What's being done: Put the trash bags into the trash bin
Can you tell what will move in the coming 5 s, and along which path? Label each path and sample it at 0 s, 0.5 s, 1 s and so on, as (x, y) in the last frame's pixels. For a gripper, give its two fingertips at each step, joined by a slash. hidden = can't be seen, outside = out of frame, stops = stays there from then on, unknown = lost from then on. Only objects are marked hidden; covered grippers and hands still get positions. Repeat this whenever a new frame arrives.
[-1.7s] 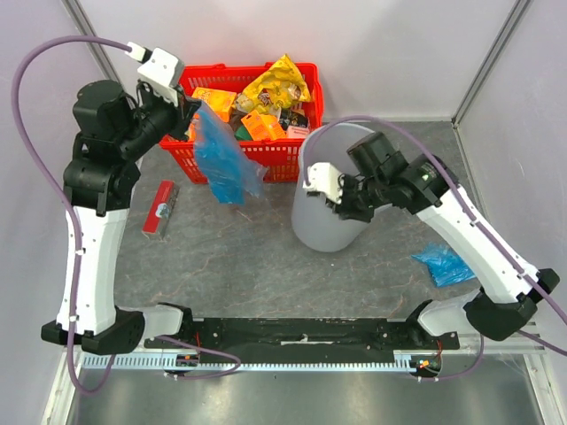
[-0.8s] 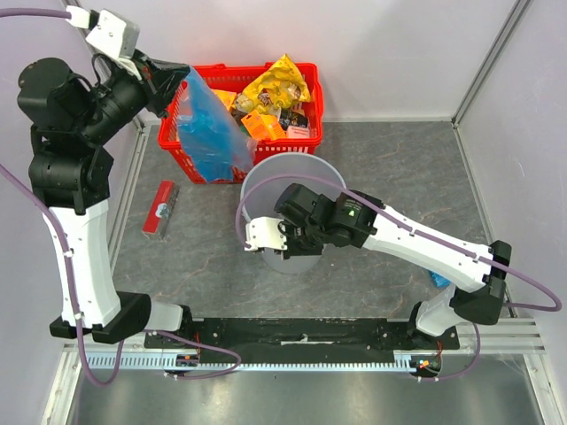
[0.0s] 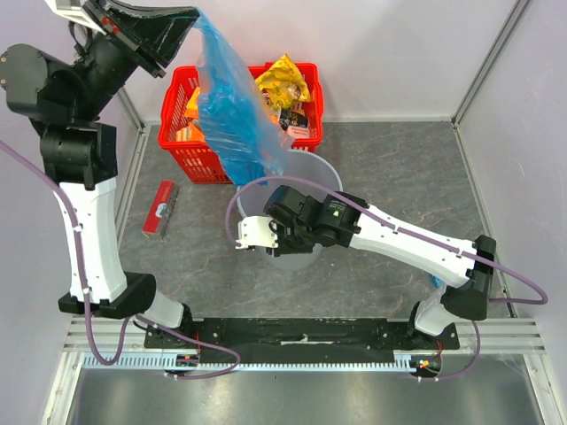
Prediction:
unfolded blue trash bag: (237, 113) (257, 129) (277, 145) (283, 165) (286, 186) (283, 190) (280, 192) (275, 187) (276, 187) (274, 193) (272, 193)
robot's left gripper: (196, 8)/(196, 8) (251, 61)/(251, 61) (265, 78)/(265, 78) (268, 98)/(268, 98) (269, 122)/(269, 122) (267, 122)/(267, 122) (265, 126)/(265, 126) (261, 130)/(261, 130) stops
robot's right gripper: (292, 245)/(291, 236) (288, 246)/(287, 225) (282, 241)/(280, 205) (298, 188)/(309, 148) (302, 157)/(319, 124) (288, 174)/(300, 141) (281, 174)/(291, 146) (288, 170)/(291, 164) (304, 152)/(304, 152) (294, 175)/(301, 155) (283, 184)/(289, 161)

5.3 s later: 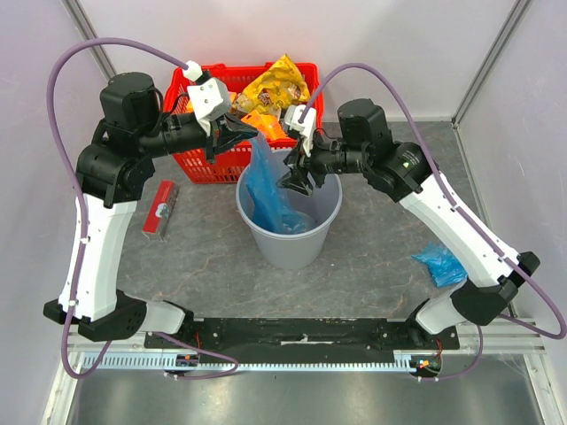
unfolded blue trash bag: (273, 193) (273, 193) (273, 192) (287, 188) (295, 182) (293, 183) (293, 185) (297, 177) (298, 172) (297, 174) (296, 176)
robot's left gripper: (258, 131)/(258, 131) (257, 132)/(257, 132) (257, 133)/(257, 133) (252, 142)/(252, 142) (245, 147)/(245, 147) (229, 153)/(229, 153) (229, 168)/(229, 168) (229, 157)/(229, 157) (217, 157)/(217, 157) (219, 167)/(219, 167) (222, 169)/(222, 169)
robot's right gripper: (277, 183)/(283, 162) (276, 182)/(281, 168) (274, 186)/(277, 177) (288, 172)/(288, 172) (324, 147)/(324, 147) (311, 165)/(311, 165) (313, 162)/(313, 162) (315, 141)/(315, 141) (328, 130)/(329, 129) (325, 136)/(328, 132) (328, 135)/(337, 121)

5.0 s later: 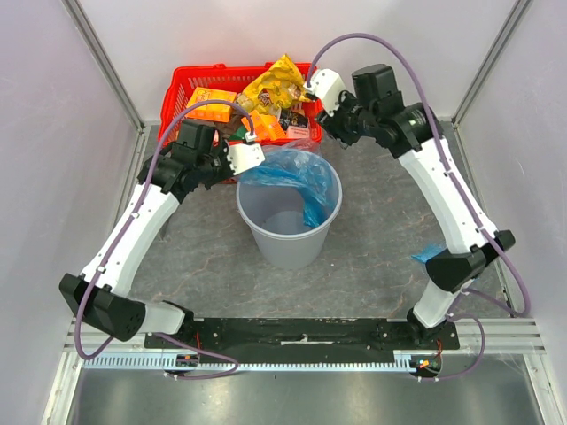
unfolded blue trash bag: (296, 176) (296, 178) (296, 178) (294, 179) (298, 175) (298, 174) (301, 170) (303, 174) (305, 177) (310, 183) (314, 189)
grey plastic trash bin: (289, 207) (289, 207) (289, 207) (287, 209) (291, 206) (291, 205) (291, 205) (291, 205) (291, 207) (295, 214) (300, 220)
robot's left gripper: (222, 168)/(222, 168) (222, 169)/(222, 169) (222, 169)/(222, 169) (222, 169)/(222, 169) (222, 169)/(222, 169) (222, 169)/(222, 169) (222, 168)/(222, 168) (225, 171)/(225, 171) (235, 181)/(235, 181) (238, 186)/(238, 186) (239, 193)/(239, 193)
robot's right gripper: (329, 134)/(337, 121) (313, 162)/(325, 144) (313, 167)/(319, 157) (315, 162)/(317, 159) (316, 155)/(317, 153) (317, 153)/(317, 153) (327, 136)/(327, 136) (325, 147)/(325, 147) (326, 161)/(326, 161) (331, 159)/(331, 159) (340, 165)/(340, 165)

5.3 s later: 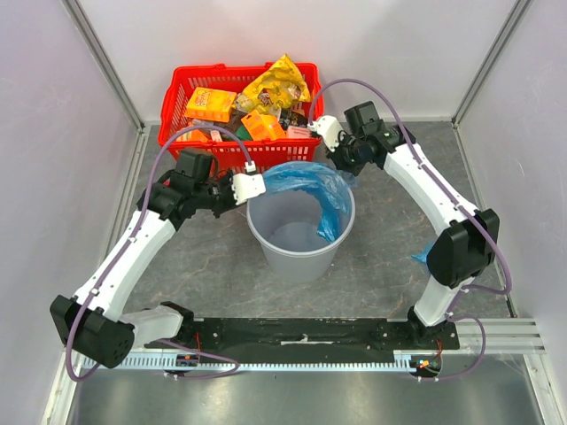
robot's left gripper: (242, 199)/(242, 199) (243, 205)/(243, 205) (244, 208)/(244, 208) (238, 195)/(241, 206) (232, 160)/(239, 183) (276, 165)/(278, 193) (286, 186)/(286, 194) (287, 191)/(287, 191) (285, 190)/(285, 190) (284, 193)/(284, 193) (275, 201)/(275, 201)
robot's right gripper: (341, 172)/(341, 172) (343, 178)/(343, 178) (344, 183)/(344, 183) (356, 172)/(359, 168) (358, 164)/(367, 153) (364, 158)/(381, 139) (374, 159)/(393, 138) (371, 177)/(385, 149) (353, 188)/(361, 162) (352, 174)/(352, 174) (362, 175)/(362, 175)

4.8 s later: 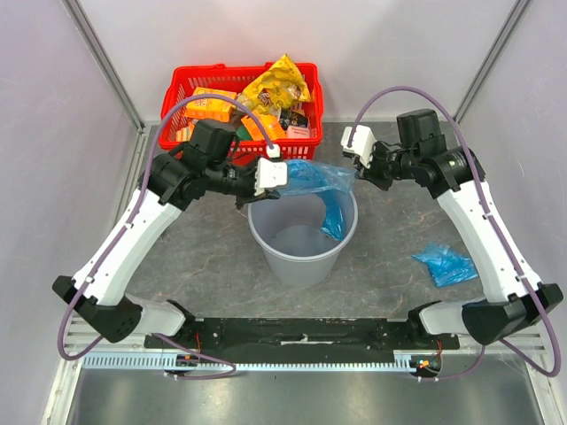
unfolded blue trash bag: (315, 187) (313, 191) (311, 196) (310, 202) (309, 205) (309, 202) (310, 200) (311, 198) (310, 200) (307, 205) (306, 210)
robot's left gripper: (280, 197)/(280, 197) (270, 209)/(270, 209) (264, 220)/(264, 220) (260, 229)/(260, 229) (258, 234)/(258, 234) (278, 215)/(276, 239) (292, 217)/(289, 243) (285, 226)/(285, 226) (275, 225)/(275, 225) (266, 239)/(266, 239) (264, 253)/(264, 253)
robot's right gripper: (356, 175)/(356, 175) (365, 183)/(365, 183) (371, 193)/(371, 193) (372, 204)/(372, 204) (369, 217)/(369, 217) (361, 197)/(361, 197) (361, 190)/(361, 190) (364, 190)/(364, 190) (369, 212)/(369, 212) (365, 233)/(365, 233) (364, 239)/(364, 239)

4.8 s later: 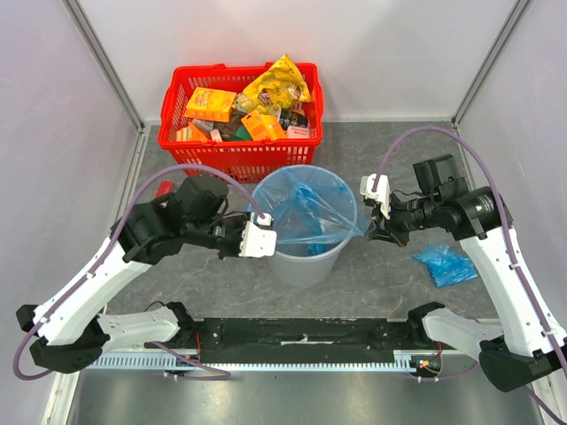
robot's left gripper: (265, 246)/(265, 246) (264, 259)/(264, 259) (264, 264)/(264, 264) (266, 264)/(266, 264) (269, 266)/(269, 266) (267, 270)/(267, 270) (265, 268)/(265, 268) (261, 265)/(261, 269) (258, 248)/(257, 280) (237, 226)/(246, 259) (233, 208)/(245, 237)
robot's right gripper: (364, 236)/(364, 236) (364, 242)/(364, 242) (363, 248)/(363, 248) (362, 252)/(362, 252) (363, 253)/(363, 253) (362, 255)/(362, 255) (360, 253)/(360, 253) (361, 251)/(362, 248) (363, 253)/(368, 226) (362, 238)/(369, 207) (359, 234)/(363, 203)

